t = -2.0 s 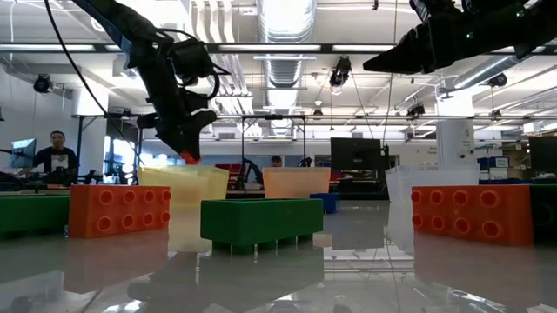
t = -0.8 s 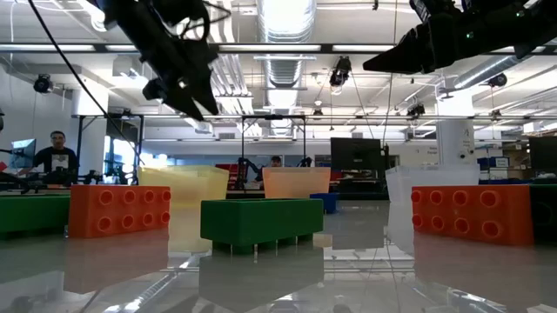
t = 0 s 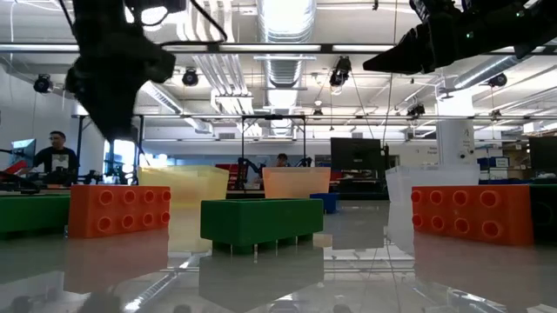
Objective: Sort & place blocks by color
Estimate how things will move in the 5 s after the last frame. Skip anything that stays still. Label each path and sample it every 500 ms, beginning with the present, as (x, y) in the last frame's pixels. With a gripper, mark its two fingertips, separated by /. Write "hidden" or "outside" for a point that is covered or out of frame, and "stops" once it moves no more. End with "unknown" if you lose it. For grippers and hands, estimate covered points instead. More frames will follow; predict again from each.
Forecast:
green block: hidden hidden hidden hidden hidden (211, 118) (241, 73) (270, 28) (279, 25) (287, 26) (292, 39)
robot's left gripper: (108, 143)/(119, 139) (78, 176)/(85, 181) (79, 183)/(88, 191) (74, 199)/(82, 208) (81, 201)/(86, 206) (220, 116)/(224, 113) (279, 20)/(281, 12) (275, 22)/(276, 14) (286, 18)/(289, 9) (289, 17)/(292, 8) (286, 23)/(291, 7)
robot's right gripper: (364, 66)/(363, 66) (364, 66)/(363, 66) (364, 66)/(363, 66) (364, 66)/(363, 66) (364, 66)/(363, 66) (359, 41)/(357, 43) (324, 5)/(322, 9) outside/(287, 13) outside/(278, 7) outside/(277, 5) outside/(277, 7)

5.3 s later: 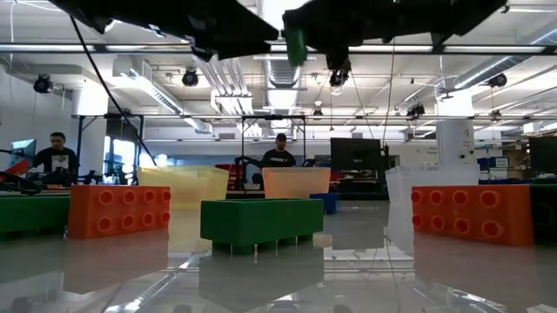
green block: (296, 46) (376, 124) (414, 143) hidden hidden hidden hidden hidden hidden hidden hidden
robot's left gripper: (266, 48)/(273, 37) (239, 52)/(248, 43) (238, 58)/(248, 51) (236, 61)/(247, 55) (235, 62)/(246, 55) (234, 66)/(245, 58) (212, 106)/(225, 98) (215, 103)/(228, 93) (219, 95)/(231, 87) (223, 90)/(234, 83) (223, 91)/(234, 83)
robot's right gripper: (284, 24)/(284, 35) (367, 136)/(368, 139) (405, 148)/(403, 147) (411, 170)/(408, 169) (407, 182)/(405, 181) (408, 183)/(406, 180) (399, 141)/(401, 143) (422, 94)/(421, 106) (506, 75)/(502, 89) (526, 120)/(524, 128) (524, 171)/(517, 170)

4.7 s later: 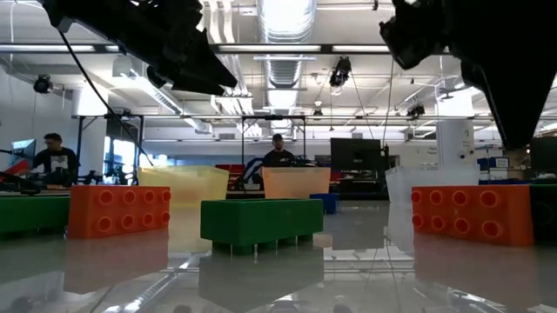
blue block: (507, 198) (507, 198) (507, 198) (458, 155) (377, 82) (322, 25) (312, 5) (311, 6) (311, 5) (300, 31) (283, 79)
robot's left gripper: (223, 91)/(234, 83) (223, 90)/(233, 83) (223, 90)/(233, 83) (226, 86)/(236, 77) (246, 52)/(247, 31) (258, 7)/outside outside outside outside (309, 6)/outside (285, 80)/(288, 78)
robot's right gripper: (524, 146)/(520, 150) (526, 184)/(518, 180) (513, 210)/(506, 202) (508, 204)/(504, 201) (403, 102)/(403, 103) (313, 6)/(315, 13) (309, 0)/(310, 7) (309, 5)/(310, 11) (307, 3)/(309, 14) outside/(329, 17) (378, 5)/(374, 23)

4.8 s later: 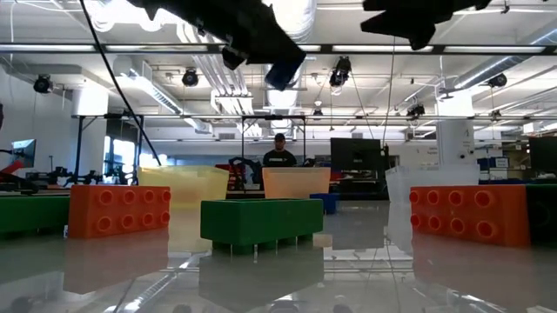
blue block: (284, 70) (282, 92) (284, 115) (287, 139) (289, 162) (290, 181) hidden hidden hidden hidden hidden
robot's left gripper: (295, 62)/(299, 57) (291, 91)/(295, 90) (306, 138)/(310, 139) (291, 159)/(296, 160) (292, 159)/(297, 159) (292, 158)/(298, 158) (294, 138)/(305, 136) (300, 67)/(308, 59) (260, 66)/(260, 51) (254, 72)/(253, 56) (249, 46)/(246, 30)
robot's right gripper: (364, 8)/(362, 26) (388, 11)/(383, 26) (392, 10)/(386, 24) (392, 11)/(386, 25) (392, 12)/(386, 26) (392, 12)/(386, 26) (392, 13)/(386, 26) (392, 15)/(386, 30) (383, 6)/(379, 27) (354, 8)/(348, 31) (340, 63)/(326, 79)

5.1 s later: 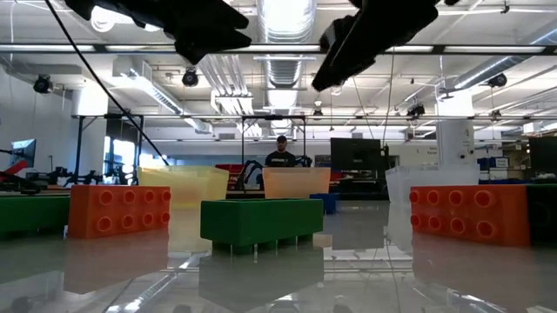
green block: (261, 224) (261, 224) (262, 224) (262, 224) (261, 224) (260, 224) (259, 224) (254, 218) (316, 151) (369, 154) (412, 156)
robot's right gripper: (334, 72)/(317, 88) (314, 152)/(282, 160) (309, 195)/(270, 197) (299, 196)/(262, 198) (301, 199)/(263, 200) (304, 212)/(265, 211) (294, 209)/(263, 208) (285, 201)/(263, 202) (334, 142)/(322, 143) (379, 125)/(375, 125) (423, 154)/(421, 153)

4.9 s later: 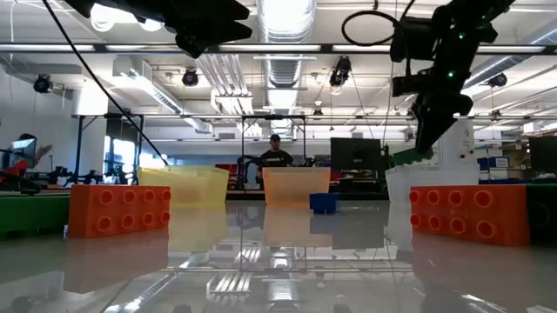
robot's left gripper: (249, 32)/(246, 16) (249, 33)/(246, 17) (249, 33)/(246, 17) (247, 55)/(248, 39) (261, 85)/(267, 69) (280, 120)/(290, 109) (310, 133)/(328, 125) (309, 160)/(332, 158) (317, 161)/(339, 159) (313, 169)/(340, 166) (306, 191)/(343, 190)
robot's right gripper: (419, 151)/(417, 150) (431, 175)/(429, 174) (431, 176)/(428, 174) (406, 137)/(407, 138) (377, 83)/(378, 86) (369, 51)/(367, 55) (381, 40)/(379, 45) (399, 43)/(395, 47) stops

